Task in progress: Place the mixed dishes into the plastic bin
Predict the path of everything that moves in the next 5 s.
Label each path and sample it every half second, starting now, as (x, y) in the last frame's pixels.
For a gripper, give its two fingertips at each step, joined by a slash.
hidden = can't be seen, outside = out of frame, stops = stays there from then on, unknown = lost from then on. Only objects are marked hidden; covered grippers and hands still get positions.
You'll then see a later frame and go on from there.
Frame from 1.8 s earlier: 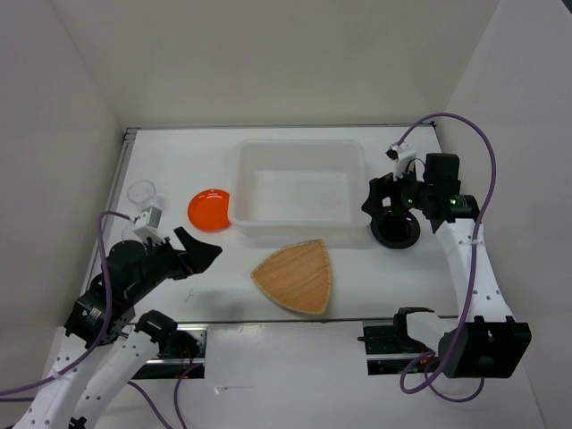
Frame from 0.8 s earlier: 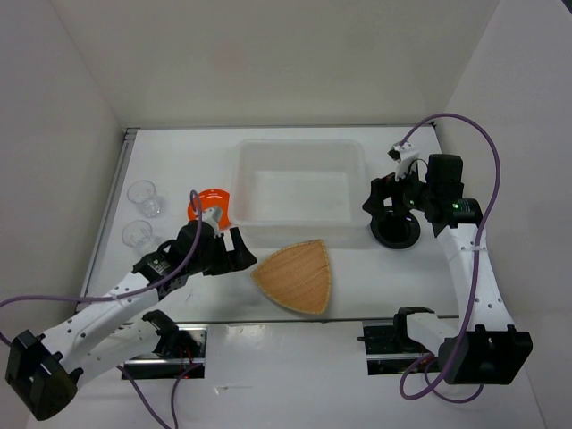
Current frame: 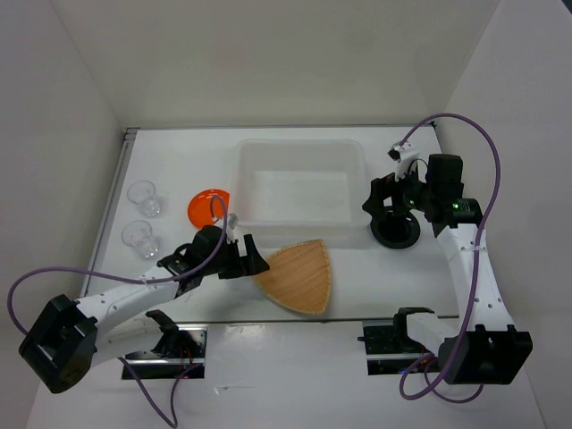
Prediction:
woven triangular tray: (296, 277) (296, 277) (297, 277) (297, 284) (308, 254) (324, 204) (324, 183) (320, 194) (317, 195) stops
robot's left gripper: (246, 270)/(268, 267) (252, 275)/(274, 272) (262, 276)/(277, 274) (269, 279)/(272, 278) (260, 249)/(261, 250) (292, 187)/(293, 187) (299, 154)/(300, 154) (295, 182)/(297, 182) (282, 180)/(304, 175) (259, 174)/(287, 174) (229, 193)/(260, 195)
robot's right gripper: (363, 205)/(387, 193) (363, 205)/(387, 193) (363, 206)/(387, 193) (363, 206)/(387, 193) (363, 205)/(387, 193) (364, 205)/(388, 192) (364, 204)/(388, 191) (364, 204)/(388, 191) (363, 204)/(388, 191) (383, 204)/(411, 201) (395, 224)/(419, 226)

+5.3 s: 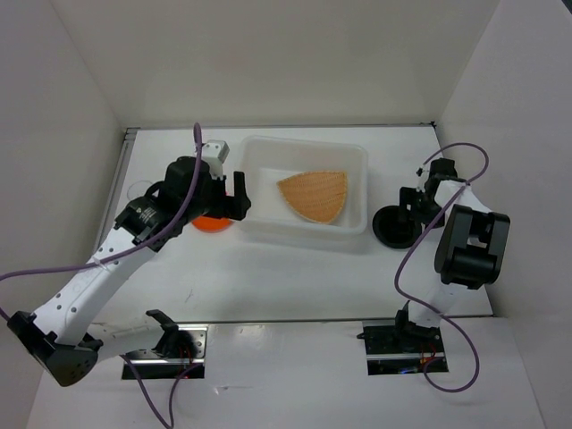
black plate: (397, 227) (394, 225) (398, 226) (404, 227) (406, 228) (406, 224) (408, 215) (410, 202) (393, 184) (357, 172) (334, 176)
robot's left gripper: (218, 198)/(250, 203) (214, 209)/(245, 218) (216, 212)/(246, 220) stops
robot's right gripper: (400, 225)/(425, 228) (407, 227)/(423, 230) (414, 225)/(414, 225) (428, 233)/(428, 233) (430, 230)/(430, 230) (429, 227)/(429, 227) (434, 217)/(434, 217) (440, 206)/(440, 206) (421, 184)/(421, 184) (382, 162)/(382, 162) (354, 164)/(354, 164)

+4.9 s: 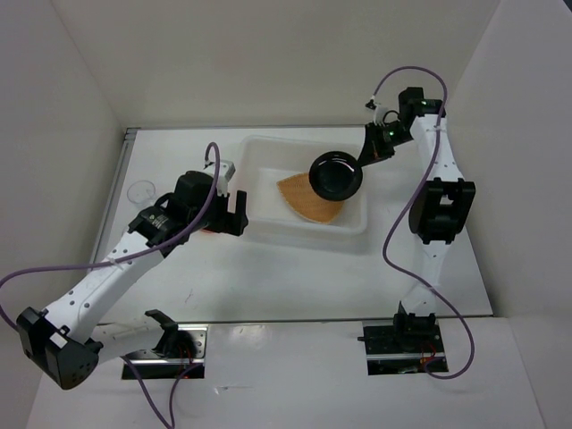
black plate: (336, 176) (327, 177) (321, 182) (322, 187) (317, 193) stops
robot's left gripper: (218, 214)/(247, 221) (218, 214)/(247, 221) (218, 214)/(247, 222) (218, 214)/(247, 222) (213, 212)/(243, 218) (175, 211)/(203, 201) (183, 223)/(204, 207) (178, 228)/(196, 210) (182, 224)/(198, 204) (190, 220)/(204, 203) (200, 216)/(204, 212)
robot's right gripper: (357, 165)/(357, 165) (346, 162)/(346, 162) (335, 167)/(335, 167) (340, 171)/(340, 171) (336, 182)/(354, 171) (384, 182)/(410, 178) (375, 211)/(400, 207) (376, 214)/(400, 211) stops

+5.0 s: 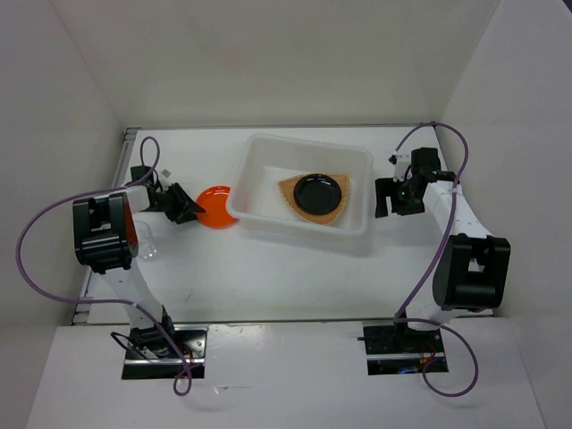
orange plate: (219, 206) (218, 203) (211, 187) (200, 158) (278, 149) (328, 188) (322, 185) (316, 191) stops
robot's left gripper: (199, 217)/(204, 211) (203, 216)/(203, 216) (190, 196)/(190, 196) (178, 175)/(178, 175) (272, 162)/(272, 162) (308, 183)/(308, 183) (300, 185)/(300, 185) (281, 182)/(299, 179) (174, 122)/(205, 114) (131, 179)/(158, 166) (124, 187)/(147, 172)

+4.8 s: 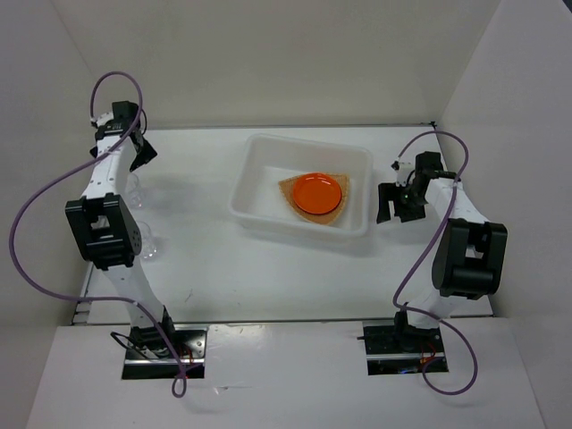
clear cup: (128, 190) (128, 190) (130, 192) (134, 192) (154, 160) (218, 154) (251, 173) (259, 187) stops
robot's left gripper: (119, 180)/(143, 163) (126, 193)/(149, 178) (135, 194)/(150, 184) (143, 188)/(143, 188) (154, 142)/(154, 142) (230, 148)/(230, 148) (272, 180)/(272, 180) (270, 186)/(270, 186) (268, 180)/(279, 183) (208, 141)/(241, 142) (168, 177)/(196, 163)

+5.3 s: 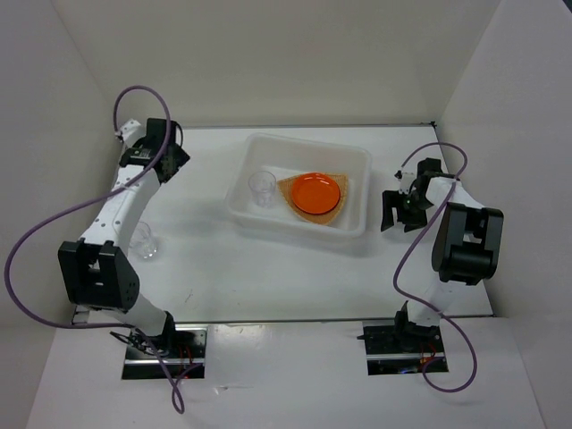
clear cup: (140, 240) (140, 240) (140, 240) (141, 232) (146, 209) (174, 184) (223, 182) (250, 188) (253, 190) (258, 192) (261, 195)
robot's left gripper: (153, 184)/(175, 162) (143, 202)/(159, 178) (140, 223)/(152, 197) (148, 231)/(154, 216) (150, 210)/(151, 208) (186, 169)/(188, 167) (244, 170)/(247, 170) (260, 187)/(263, 187) (263, 190)/(265, 191) (270, 194)/(272, 194) (271, 200)/(273, 201)

